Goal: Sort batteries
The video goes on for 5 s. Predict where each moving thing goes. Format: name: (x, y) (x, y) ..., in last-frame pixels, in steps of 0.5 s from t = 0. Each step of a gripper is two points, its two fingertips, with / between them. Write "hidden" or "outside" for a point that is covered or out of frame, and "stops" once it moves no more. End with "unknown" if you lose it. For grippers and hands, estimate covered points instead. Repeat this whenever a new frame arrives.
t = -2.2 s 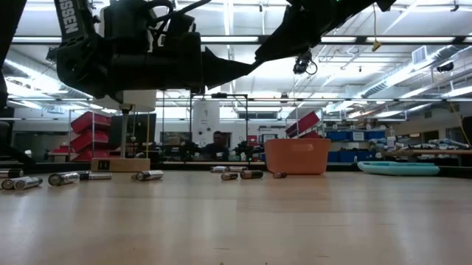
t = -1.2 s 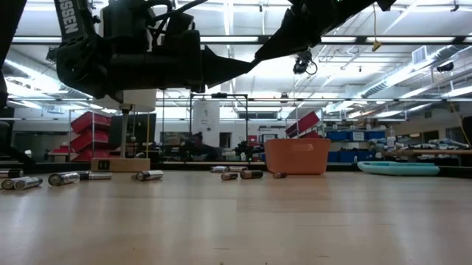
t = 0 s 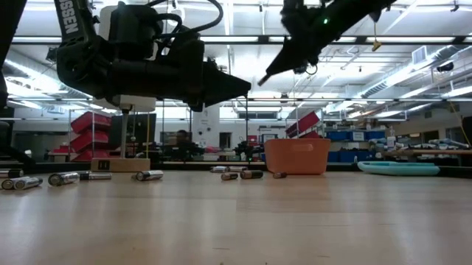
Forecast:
small black and copper battery: (264, 79) (298, 119) (308, 128) (308, 128) hidden hidden hidden hidden hidden hidden hidden
robot's left gripper: (247, 89)/(250, 85) (248, 83)/(250, 78) (248, 84)/(250, 79) (248, 89)/(250, 85) (248, 90)/(250, 86) (241, 129)/(241, 126) (225, 157)/(228, 156) (221, 162)/(224, 163) (224, 158)/(227, 158) (230, 154)/(233, 155) (228, 159)/(231, 161)
robot's right gripper: (267, 75)/(268, 75) (300, 120)/(301, 120) (307, 124)/(309, 125) (307, 124)/(309, 125) (306, 124)/(310, 125) (298, 112)/(302, 114) (293, 95)/(297, 97) (291, 93)/(294, 95) stops

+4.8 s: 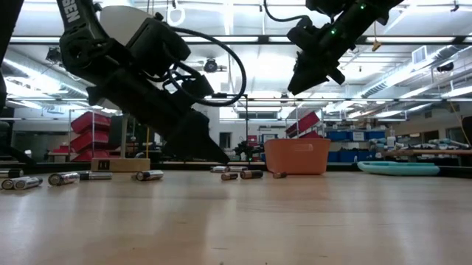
small black and copper battery: (229, 176) (229, 176) (229, 176) (229, 176) (225, 175) (212, 173) (199, 172) (195, 172) stops
robot's left gripper: (225, 158)/(228, 161) (224, 165)/(227, 167) (223, 172)/(229, 175) (220, 176)/(226, 181) (219, 181)/(220, 182) (220, 180)/(220, 180) (233, 163)/(234, 163) (244, 143)/(252, 142) (247, 154)/(257, 153) (244, 172)/(254, 174) (243, 175)/(254, 177)

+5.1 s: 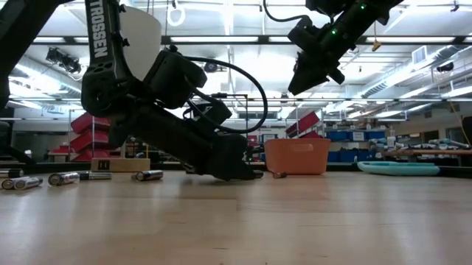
larger black and copper battery: (253, 174) (256, 174) (256, 174) (265, 157) (258, 119) (256, 81) (260, 67) (266, 56) stops
robot's left gripper: (244, 175)/(253, 177) (245, 179)/(246, 180) (247, 175)/(249, 175) (255, 161)/(257, 161) (249, 109)/(251, 108) (247, 74)/(248, 72) (247, 74)/(248, 72) (253, 58)/(254, 56) (253, 59)/(254, 57) (253, 59)/(254, 58) (250, 76)/(254, 72)
robot's right gripper: (289, 92)/(292, 94) (289, 92)/(292, 94) (289, 91)/(292, 93) (287, 87)/(290, 89) (280, 68)/(280, 70) (264, 53)/(263, 56) (264, 54)/(263, 59) (265, 52)/(263, 59) stops

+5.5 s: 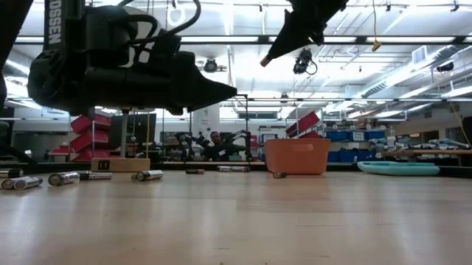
larger black and copper battery: (268, 57) (268, 61) (275, 84) (284, 112) (293, 141) hidden hidden hidden hidden hidden hidden
robot's left gripper: (230, 94)/(235, 91) (225, 75)/(229, 70) (201, 44)/(204, 36) (196, 48)/(198, 41) (197, 50)/(199, 42) (197, 54)/(199, 47) (197, 62)/(200, 56) (194, 88)/(199, 83) (220, 107)/(223, 106) (207, 136)/(207, 138) (192, 148)/(191, 150)
robot's right gripper: (271, 57)/(273, 58) (270, 57)/(272, 58) (269, 88)/(271, 88) (292, 126)/(294, 126) (292, 141)/(294, 140) (287, 142)/(289, 142) (283, 134)/(286, 134) (270, 96)/(271, 97) (267, 45)/(267, 48) outside/(295, 3) (316, 12)/(314, 15)

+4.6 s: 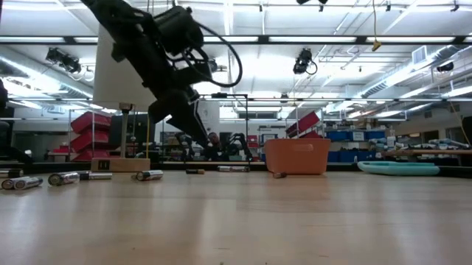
small black and copper battery: (195, 172) (195, 172) (195, 172) (195, 172) (195, 172) (195, 172) (195, 172) (195, 172) (195, 172) (197, 171) (207, 170)
robot's left gripper: (206, 139)/(205, 141) (189, 149)/(189, 151) (193, 164)/(192, 165) (192, 171)/(190, 173) (193, 171)/(191, 173) (197, 161)/(196, 163) (196, 161)/(193, 165) (193, 167)/(190, 171) (194, 174)/(192, 178) stops
robot's right gripper: outside/(301, 1) (316, 11)/(315, 14) (316, 6)/(315, 10) (316, 6)/(315, 9) (316, 7)/(314, 11) (314, 13)/(312, 16) (314, 23)/(312, 26) (314, 23)/(312, 26) (313, 21)/(312, 24) stops

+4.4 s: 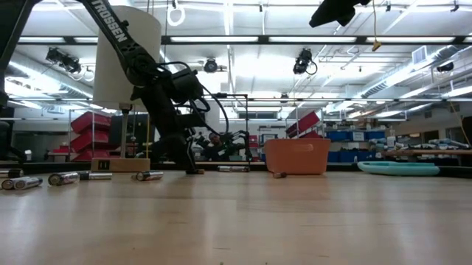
small black and copper battery: (195, 172) (205, 171) (216, 170) (220, 169) stops
robot's left gripper: (192, 176)/(190, 178) (192, 177)/(192, 177) (200, 156)/(200, 156) (206, 148)/(206, 148) (237, 123)/(237, 123) (266, 114)/(267, 114) (278, 135)/(280, 134) (277, 154)/(286, 154) (274, 163)/(284, 163) (271, 167)/(282, 167) (272, 167)/(282, 167)
robot's right gripper: (313, 21)/(312, 24) (312, 19)/(310, 22) (308, 15)/(307, 18) (304, 24)/(303, 27) (291, 57)/(291, 59) (315, 54)/(315, 56) (327, 31)/(326, 33) stops

